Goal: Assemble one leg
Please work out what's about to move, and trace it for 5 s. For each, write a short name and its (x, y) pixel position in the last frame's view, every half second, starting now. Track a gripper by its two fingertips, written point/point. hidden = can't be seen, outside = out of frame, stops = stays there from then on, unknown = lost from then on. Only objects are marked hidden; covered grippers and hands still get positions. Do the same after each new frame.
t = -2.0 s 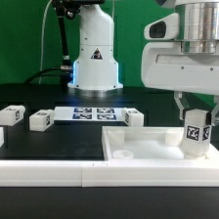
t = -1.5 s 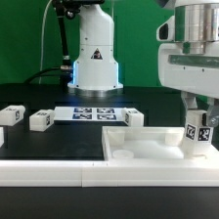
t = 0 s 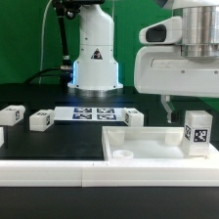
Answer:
gripper: (179, 123)/outside (179, 124)/outside (188, 125)/(212, 124) (190, 125)/(209, 125) (188, 124)/(208, 126) (190, 123)/(205, 127) (194, 123)/(202, 128) (197, 123)/(202, 128) (189, 121)/(209, 131) (181, 121)/(217, 128) (179, 121)/outside

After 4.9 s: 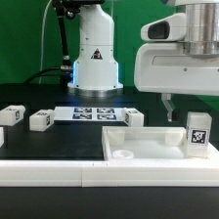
gripper: (180, 121)/outside (179, 122)/outside (191, 123)/(210, 123) (190, 122)/(210, 124) (190, 122)/(208, 126) (196, 121)/(206, 126) (200, 120)/(205, 126) (198, 118)/(211, 129) (188, 118)/outside (182, 121)/outside (179, 122)/outside

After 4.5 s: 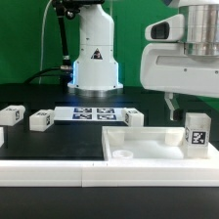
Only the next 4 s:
gripper: (182, 121)/outside (179, 122)/outside (179, 124)/(217, 125) (188, 124)/(208, 125) (189, 124)/(209, 126) (188, 123)/(206, 127) (190, 123)/(202, 127) (195, 122)/(199, 127) (195, 122)/(199, 128)

